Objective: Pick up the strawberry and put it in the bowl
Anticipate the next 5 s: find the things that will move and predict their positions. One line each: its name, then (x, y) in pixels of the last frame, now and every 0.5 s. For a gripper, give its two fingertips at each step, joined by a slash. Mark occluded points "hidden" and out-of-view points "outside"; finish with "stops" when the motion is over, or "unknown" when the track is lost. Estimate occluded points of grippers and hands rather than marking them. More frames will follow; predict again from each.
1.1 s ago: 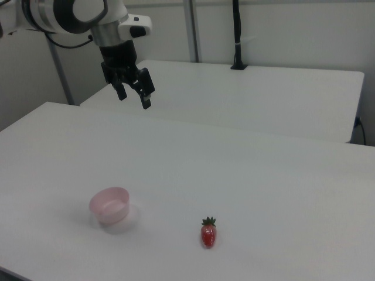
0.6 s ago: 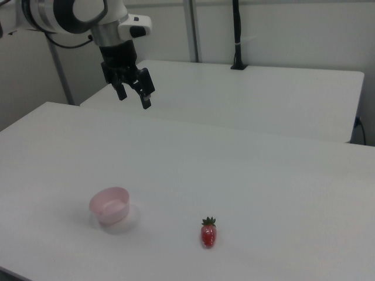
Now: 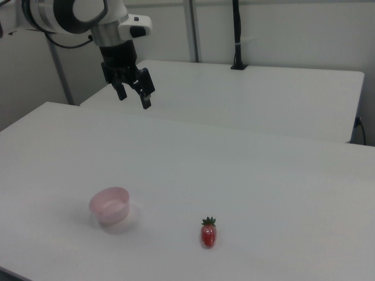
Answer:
red strawberry: (209, 234) (209, 234) (209, 234) (209, 234) (209, 234) (208, 233) (208, 229) (200, 225) (167, 214) (133, 203) (107, 196)
black robot gripper: (124, 98)/(146, 107) (135, 129)/(166, 132) (151, 162)/(184, 163) (171, 198)/(202, 199) (189, 229)/(217, 231) (193, 236)/(218, 237) (197, 235)/(216, 235) (194, 231)/(208, 232) (160, 220)/(174, 220) (126, 209)/(140, 209) (101, 194)/(116, 194)

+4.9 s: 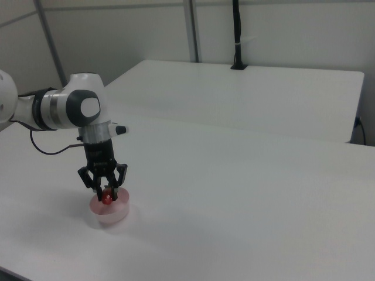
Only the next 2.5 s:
red strawberry: (107, 195) (106, 199) (105, 204) stops
black robot gripper: (101, 201)/(114, 200) (103, 173)/(122, 174) (105, 146)/(129, 148) (110, 123)/(136, 126) (118, 107)/(144, 112) (124, 94)/(151, 101)

